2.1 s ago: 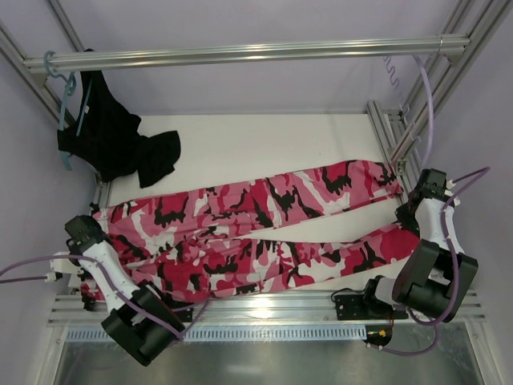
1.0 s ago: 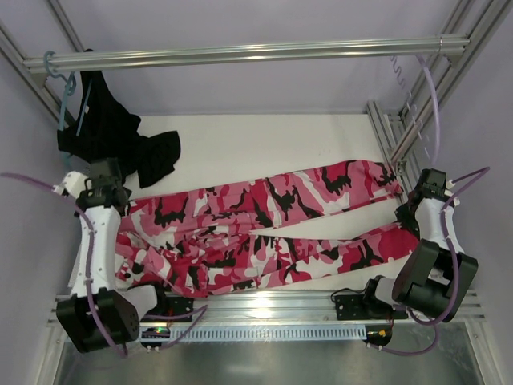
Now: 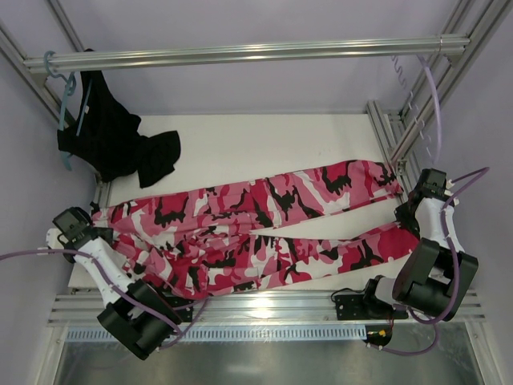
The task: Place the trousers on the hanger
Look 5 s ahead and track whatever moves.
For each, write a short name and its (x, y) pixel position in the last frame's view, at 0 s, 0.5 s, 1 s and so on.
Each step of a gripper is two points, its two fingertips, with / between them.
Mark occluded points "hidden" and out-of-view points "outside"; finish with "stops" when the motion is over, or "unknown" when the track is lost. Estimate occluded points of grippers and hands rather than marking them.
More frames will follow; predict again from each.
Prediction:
pink camouflage trousers: (243, 232) (243, 232) (244, 228) (246, 221) (244, 217) (241, 215) (239, 212) (239, 210) stops
lilac plastic hanger: (422, 101) (420, 102) (421, 100) (421, 100) (414, 98) (409, 97) (410, 102) (410, 102) (410, 102) (410, 99) (411, 95)
robot's left gripper: (108, 253)/(109, 239) (106, 248)/(106, 248) (85, 251)/(85, 251) (72, 251)/(72, 250) (75, 234)/(75, 234) (73, 224)/(73, 224) (74, 211)/(74, 211) (74, 204)/(74, 204) (82, 199)/(82, 196) (86, 199)/(89, 176) (114, 212)/(125, 186)
robot's right gripper: (400, 223)/(400, 224) (401, 224)/(401, 224) (414, 216)/(415, 217) (459, 210)/(459, 210) (429, 189)/(429, 190) (400, 174)/(400, 175) (391, 156)/(391, 156) (391, 149)/(391, 149) (388, 155)/(392, 161) (390, 156)/(399, 168) (387, 196)/(398, 208)

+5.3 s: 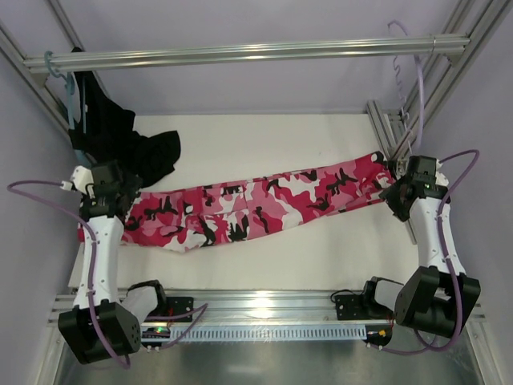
lilac plastic hanger: (411, 93) (418, 101) (410, 98) (412, 101) stops
robot's left gripper: (123, 209)/(135, 184) (164, 226)/(182, 206) (187, 220)/(206, 203) (199, 204)/(219, 190) (211, 194)/(229, 181) (213, 182)/(234, 169) (213, 179)/(234, 167) (212, 181)/(233, 168) (204, 186)/(227, 175) (194, 198)/(217, 188) (194, 202)/(218, 192)
robot's right gripper: (383, 202)/(393, 213) (371, 210)/(379, 220) (370, 211)/(378, 221) (374, 200)/(382, 209) (374, 203)/(380, 212) (375, 203)/(379, 212) (373, 198)/(377, 206) (377, 204)/(377, 204) (379, 225)/(379, 225) (388, 242)/(388, 242) (393, 221)/(401, 234)

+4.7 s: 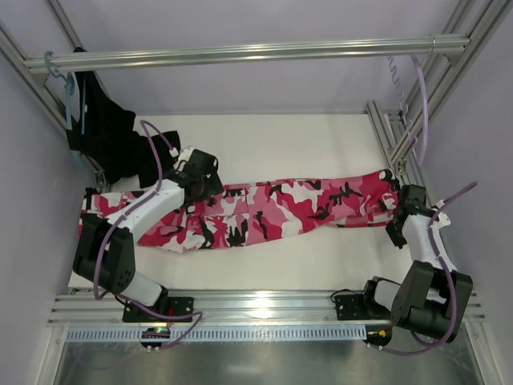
pink camouflage trousers: (239, 213) (239, 213) (239, 214) (240, 216) (243, 221) (243, 221) (243, 221) stops
robot's left gripper: (193, 201)/(216, 191) (194, 202)/(218, 192) (194, 201)/(218, 190) (189, 200)/(214, 190) (190, 198)/(215, 189) (190, 198)/(215, 189) (191, 199)/(216, 189) (188, 199)/(212, 190) (181, 200)/(206, 191) (137, 219)/(157, 200) (106, 238)/(117, 214)
robot's right gripper: (394, 241)/(395, 243) (395, 218)/(403, 231) (397, 215)/(402, 224) (406, 227)/(406, 227) (414, 234)/(420, 247) (399, 215)/(408, 233) (397, 225)/(402, 234) (415, 225)/(415, 225) (409, 225)/(415, 234) (393, 219)/(401, 232) (388, 215)/(397, 229)

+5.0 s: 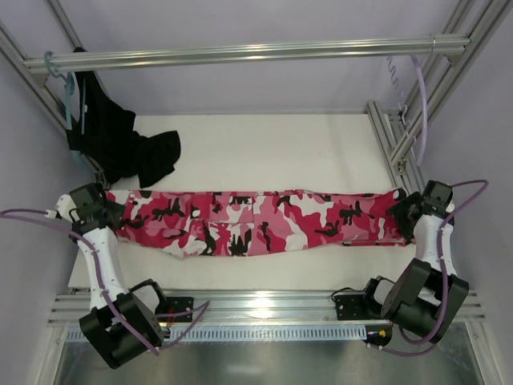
pink camouflage trousers: (247, 221) (247, 221) (247, 221) (248, 221) (262, 224) (275, 229) stops
lilac plastic hanger: (412, 102) (413, 102) (412, 102) (412, 102) (413, 102) (411, 102) (409, 101) (401, 100) (407, 101) (415, 100) (410, 102)
robot's left gripper: (106, 238)/(117, 214) (120, 255)/(129, 231) (123, 250)/(130, 230) (127, 238)/(127, 238) (131, 233)/(131, 233) (139, 238)/(145, 228) (148, 197)/(161, 184) (193, 191)/(209, 183) (207, 201)/(223, 194) (214, 208)/(229, 204) (223, 206)/(225, 206)
robot's right gripper: (388, 215)/(397, 229) (388, 217)/(401, 237) (390, 227)/(402, 248) (402, 233)/(402, 234) (422, 229)/(422, 230) (434, 247)/(436, 253) (423, 221)/(430, 235) (354, 192)/(367, 200) (300, 210)/(314, 210) (276, 201)/(287, 196) (264, 202)/(271, 198)

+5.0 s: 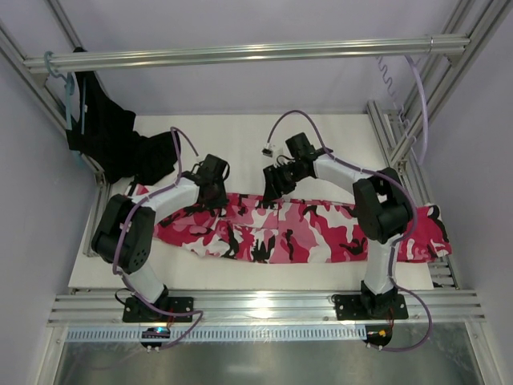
robot's left gripper: (223, 206)/(225, 206) (221, 205)/(222, 205) (222, 205)/(222, 205) (220, 194)/(220, 194) (208, 194)/(223, 190) (211, 185)/(239, 180) (213, 203)/(240, 200) (216, 204)/(243, 203) (222, 195)/(249, 192) (229, 184)/(255, 181) (225, 183)/(252, 179)
robot's right gripper: (264, 202)/(271, 198) (270, 205)/(277, 201) (276, 206)/(276, 205) (279, 191)/(279, 191) (287, 202)/(302, 199) (320, 213)/(344, 226) (408, 221)/(419, 249) (432, 243)/(434, 273) (433, 242)/(430, 269) (432, 252)/(431, 257) (443, 237)/(443, 237)

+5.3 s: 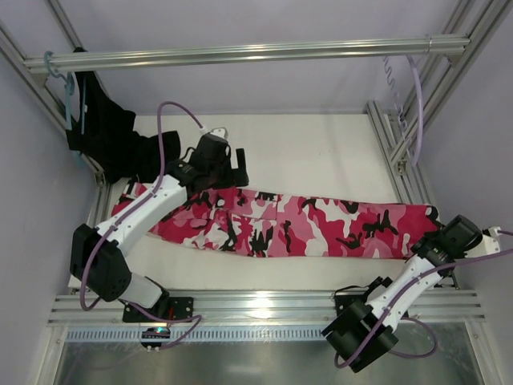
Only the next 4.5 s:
robot's left gripper: (221, 183)/(248, 180) (220, 184)/(248, 181) (227, 171)/(255, 168) (230, 168)/(258, 165) (229, 169)/(257, 166) (224, 171)/(252, 169) (224, 171)/(252, 168) (228, 168)/(256, 165) stops
robot's right gripper: (435, 240)/(435, 241) (431, 250)/(431, 275) (438, 242)/(434, 266) (432, 248)/(431, 252) (443, 241)/(443, 241) (444, 230)/(444, 245) (434, 241)/(431, 267) (439, 238)/(432, 261) (437, 240)/(432, 255) (433, 247)/(433, 247)

